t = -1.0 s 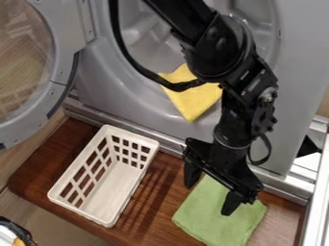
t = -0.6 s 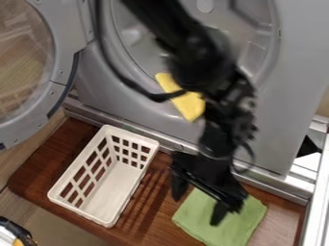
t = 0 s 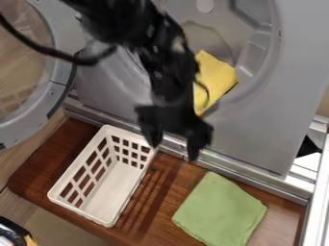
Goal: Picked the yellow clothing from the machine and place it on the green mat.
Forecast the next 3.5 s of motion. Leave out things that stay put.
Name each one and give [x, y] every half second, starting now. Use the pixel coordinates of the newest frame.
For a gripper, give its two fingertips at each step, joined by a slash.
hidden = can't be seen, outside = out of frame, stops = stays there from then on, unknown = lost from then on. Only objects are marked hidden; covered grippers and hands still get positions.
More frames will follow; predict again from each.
yellow cloth: [197, 84] [197, 84] [197, 84] [198, 85] [187, 92] [183, 125] [195, 174] [204, 212]
black robot gripper: [155, 146]/[192, 160] [163, 97]/[196, 106] [173, 93]/[195, 101] [182, 94]/[194, 99] [175, 95]/[182, 99] [172, 125]/[179, 130] [186, 176]/[193, 181] [197, 217]/[205, 221]

